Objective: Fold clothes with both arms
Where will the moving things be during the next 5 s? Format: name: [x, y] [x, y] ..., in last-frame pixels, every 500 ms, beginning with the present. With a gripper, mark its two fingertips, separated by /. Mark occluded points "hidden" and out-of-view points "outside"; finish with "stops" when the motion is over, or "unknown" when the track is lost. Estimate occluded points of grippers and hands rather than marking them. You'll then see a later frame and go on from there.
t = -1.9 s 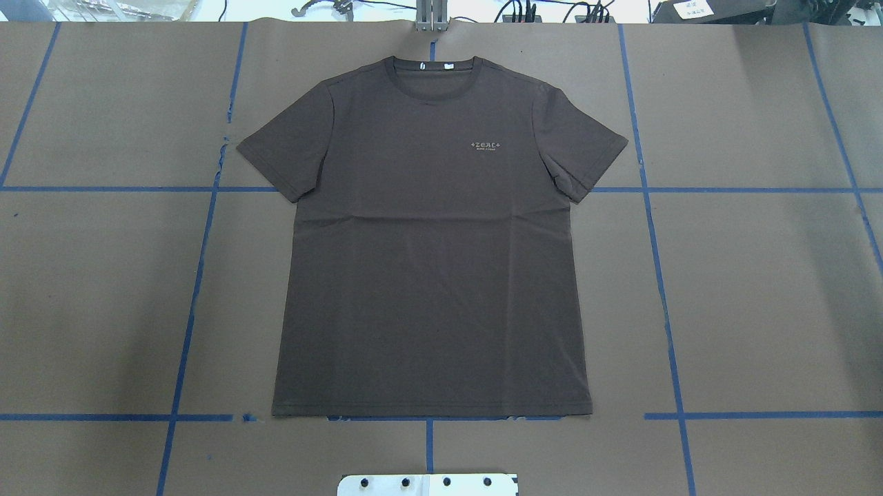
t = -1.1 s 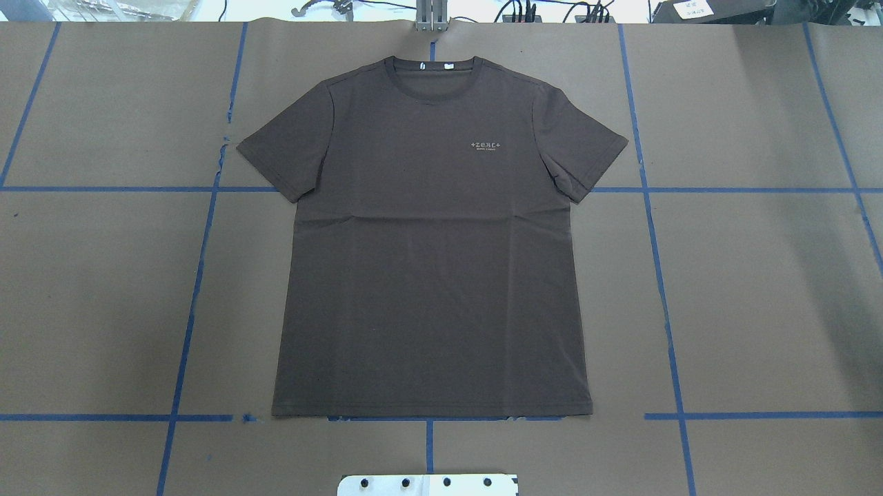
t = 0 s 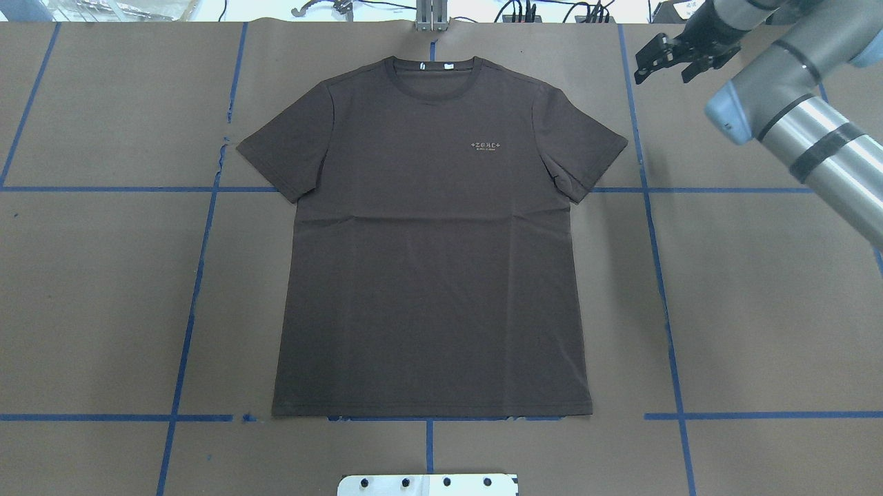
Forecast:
robot's left gripper: outside outside outside outside outside outside outside outside outside/[12, 53] [153, 94]/[200, 97] [215, 115]/[260, 112]
robot's right gripper: [641, 81]/[685, 79] [595, 112]/[637, 110] [597, 133]/[640, 132] [601, 137]/[640, 137] [616, 139]/[619, 139] [593, 120]/[594, 120] [513, 100]/[514, 100] [484, 116]/[486, 116] [471, 122]/[507, 122] [544, 143]/[596, 150] [563, 161]/[616, 168]

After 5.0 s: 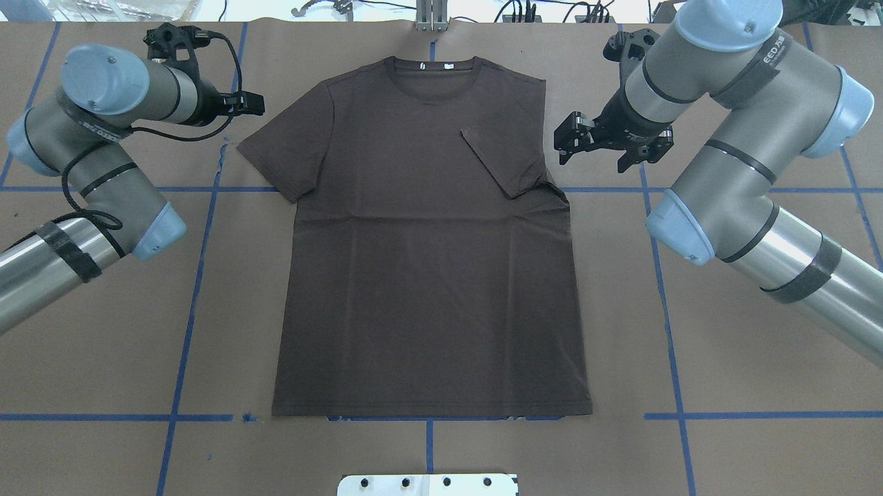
robot's left gripper: [214, 115]/[260, 111] [228, 138]/[271, 134] [225, 142]/[266, 138] [228, 143]/[261, 140] [245, 142]/[249, 142] [260, 132]/[261, 132] [319, 115]/[320, 114] [372, 110]/[373, 109] [385, 122]/[391, 120] [362, 150]/[401, 136] [301, 194]/[354, 186]
robot's right gripper: [563, 160]/[616, 168] [558, 163]/[611, 170] [555, 162]/[608, 169] [553, 161]/[607, 168] [554, 161]/[607, 168] [555, 161]/[608, 168] [557, 162]/[610, 170] [558, 163]/[611, 170] [559, 164]/[612, 171] [566, 183]/[618, 191] [569, 259]/[619, 270]

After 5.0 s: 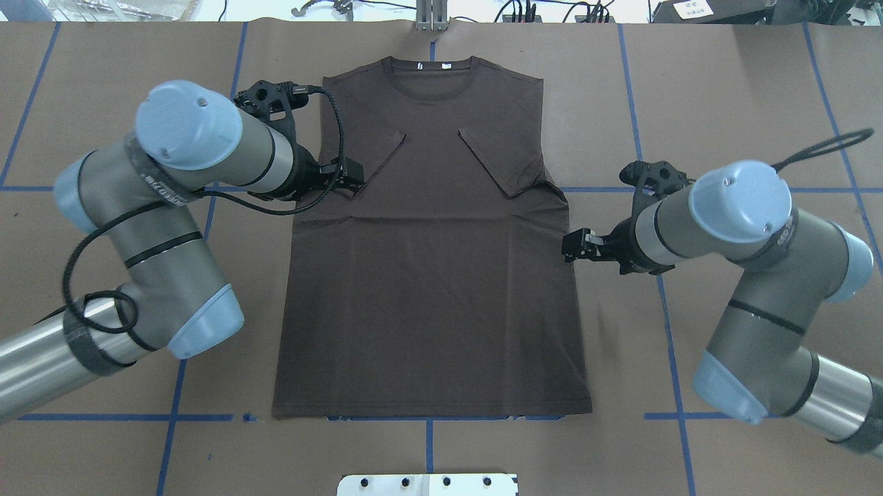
robot's left gripper: [302, 194]/[354, 185] [276, 205]/[331, 198] [275, 204]/[330, 198] [274, 204]/[329, 197] [273, 202]/[328, 196] [269, 203]/[324, 197] [246, 279]/[300, 268] [268, 391]/[320, 368] [264, 420]/[316, 396] [260, 423]/[309, 400] [273, 418]/[300, 405]
robot's right gripper: [569, 258]/[619, 269] [568, 339]/[619, 351] [562, 370]/[615, 380] [557, 390]/[607, 400] [571, 397]/[594, 401] [580, 398]/[582, 399] [572, 393]/[573, 393] [576, 377]/[577, 377] [575, 370]/[577, 370] [564, 364]/[565, 364] [560, 362]/[561, 362]

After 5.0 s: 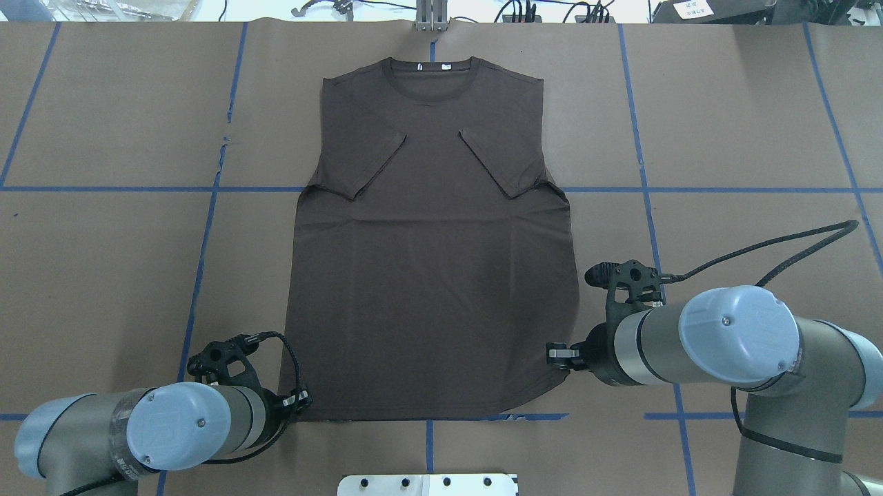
dark brown T-shirt: [432, 247] [431, 248] [427, 259] [432, 312] [435, 330] [435, 290] [435, 257] [432, 243] [431, 236] stops
robot's left gripper: [273, 418]/[300, 405] [287, 411]/[289, 411] [280, 416]/[281, 416] [273, 479]/[275, 479] outside [289, 395]/[291, 394] [281, 282]/[283, 281] [284, 200]/[286, 200] [274, 177]/[276, 177] [293, 168]/[294, 168] [295, 158]/[297, 157]
robot's right gripper: [560, 362]/[561, 362] [560, 361]/[561, 361] [569, 376]/[571, 376] [596, 466]/[598, 466] [608, 480]/[610, 480] [564, 351]/[566, 351] [585, 239]/[587, 239] [566, 174]/[567, 175] [567, 153]/[568, 153] [559, 147]/[561, 147] [563, 143]/[564, 143]

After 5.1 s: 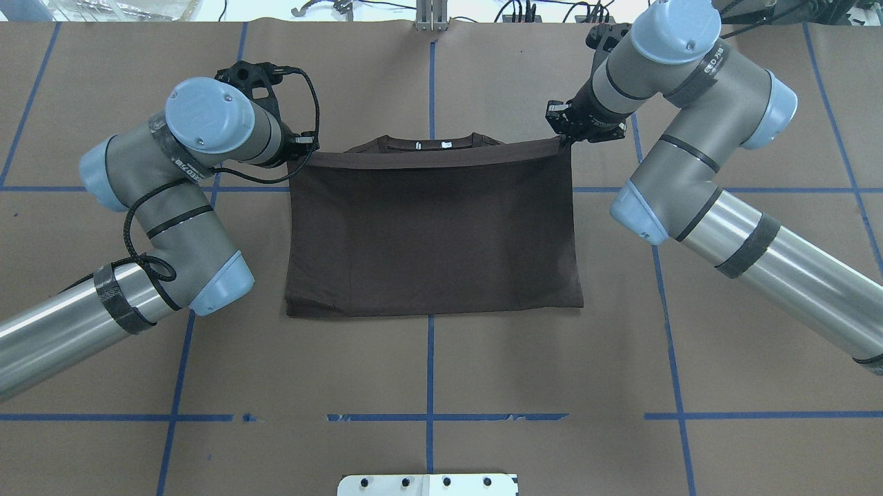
dark brown T-shirt: [433, 230] [432, 228] [432, 229] [432, 230] [432, 230] [432, 230] [432, 230] [433, 230] [441, 238] [478, 291] [515, 351]
robot's left gripper: [293, 155]/[294, 154] [291, 152]/[292, 151] [295, 149]/[297, 149] [282, 149]/[314, 144] [278, 147]/[328, 139] [283, 144]/[334, 136] [283, 146]/[334, 137] [282, 146]/[333, 138] [281, 147]/[333, 138] [283, 145]/[334, 136] [292, 164]/[344, 153]
robot's right gripper: [564, 142]/[566, 143] [564, 141]/[565, 141] [556, 137]/[558, 137] [546, 135]/[574, 143] [541, 181]/[588, 196] [549, 261]/[597, 272] [552, 289]/[596, 297] [561, 296]/[580, 300] [579, 310]/[580, 311] [619, 432]/[621, 432] outside

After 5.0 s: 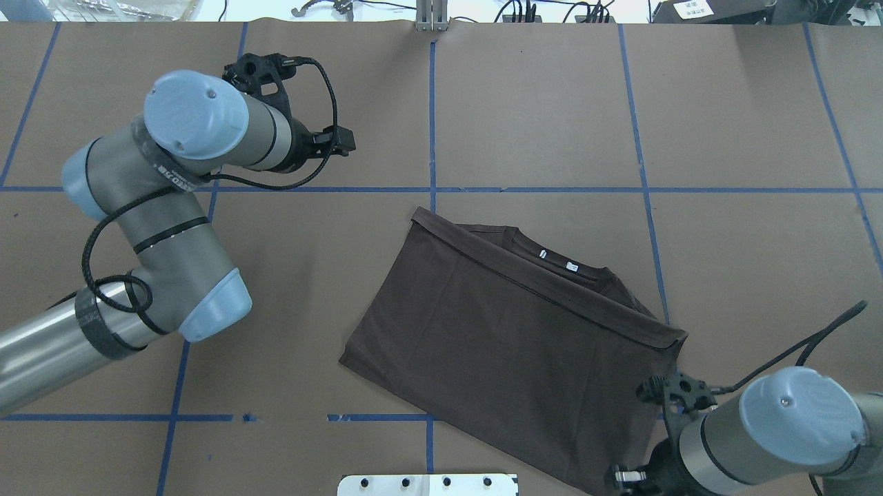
dark brown T-shirt: [515, 351] [515, 351] [515, 351] [516, 350] [499, 336] [480, 321] [460, 293] [437, 250] [429, 236] stops
robot's left gripper: [292, 163]/[344, 152] [327, 310]/[374, 288] [345, 365]/[384, 341] [345, 352]/[376, 333] [356, 334]/[357, 333] [339, 287]/[340, 287] [324, 184]/[325, 184] [366, 123]/[367, 122] [351, 105]/[360, 101] [321, 89]/[366, 72] [277, 140]/[334, 126]
robot's right gripper: outside [592, 347]/[646, 363] [603, 290]/[655, 312] [608, 281]/[659, 303] [609, 280]/[660, 302] [609, 280]/[660, 302] [608, 280]/[660, 302] [608, 278]/[660, 301] [605, 279]/[656, 301] [580, 279]/[632, 296] [500, 304]/[556, 309]

